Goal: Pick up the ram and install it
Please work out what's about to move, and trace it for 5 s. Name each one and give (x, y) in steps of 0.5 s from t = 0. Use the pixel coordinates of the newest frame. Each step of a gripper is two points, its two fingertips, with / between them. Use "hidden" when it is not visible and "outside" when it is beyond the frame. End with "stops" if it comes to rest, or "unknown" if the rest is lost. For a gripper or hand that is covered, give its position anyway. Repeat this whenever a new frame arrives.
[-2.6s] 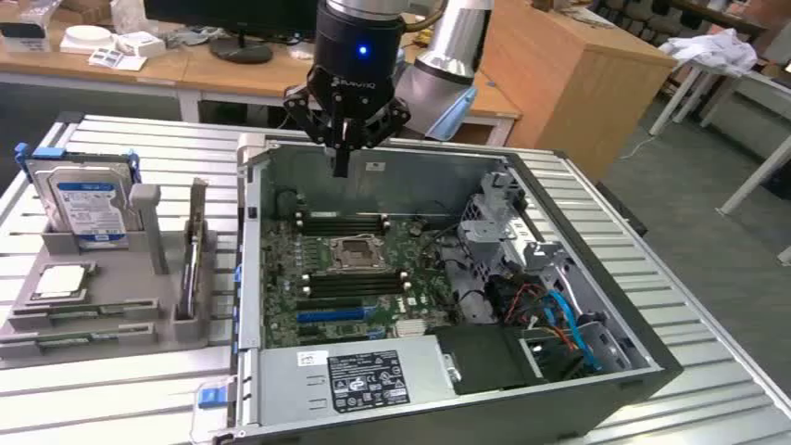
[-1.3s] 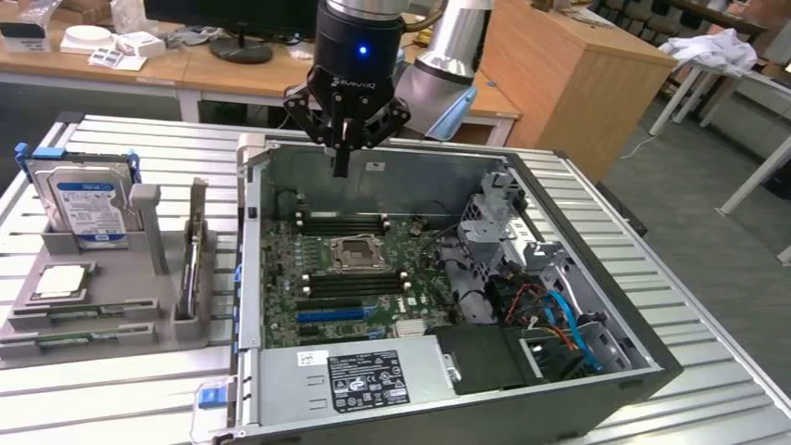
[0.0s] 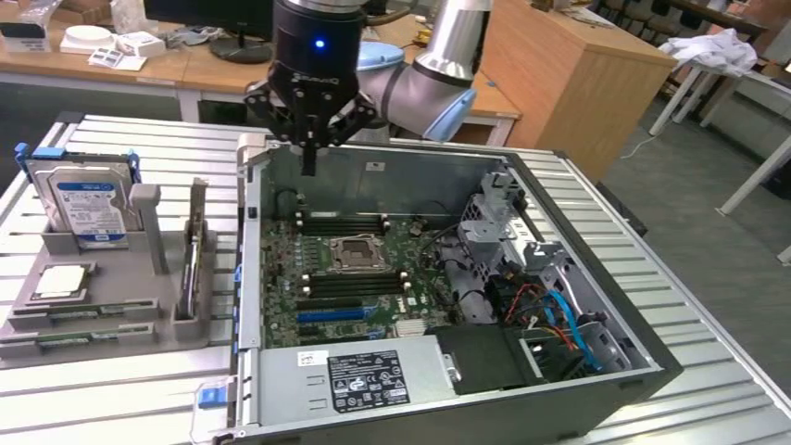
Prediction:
gripper: (306, 170)/(305, 170) (291, 169)/(290, 169) (273, 169)/(272, 169) (255, 168)/(255, 168) (239, 167)/(238, 167) (221, 166)/(220, 166) (204, 165)/(203, 165) (184, 164)/(183, 164) (161, 163)/(160, 163) (140, 162)/(140, 162) (124, 162)/(124, 161)

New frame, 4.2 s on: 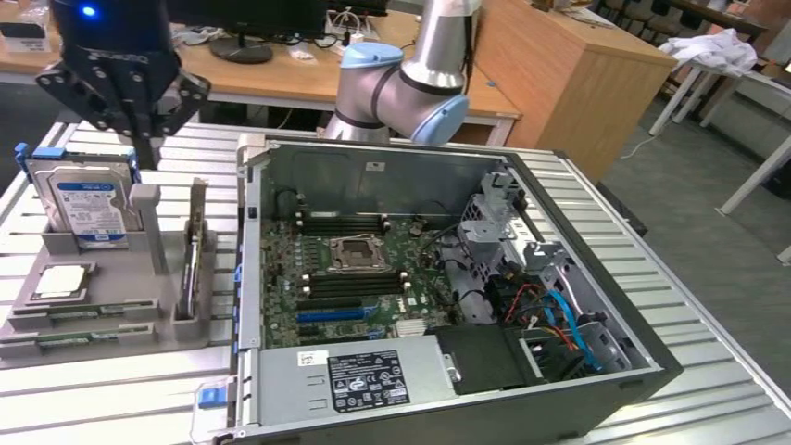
gripper: (152, 163)/(151, 163) (134, 162)/(133, 162) (118, 161)/(117, 161) (101, 160)/(100, 160) (86, 160)/(85, 160) (75, 159)/(74, 159) (75, 159)/(74, 159) (74, 160)/(73, 160) (71, 164)/(70, 164) stops

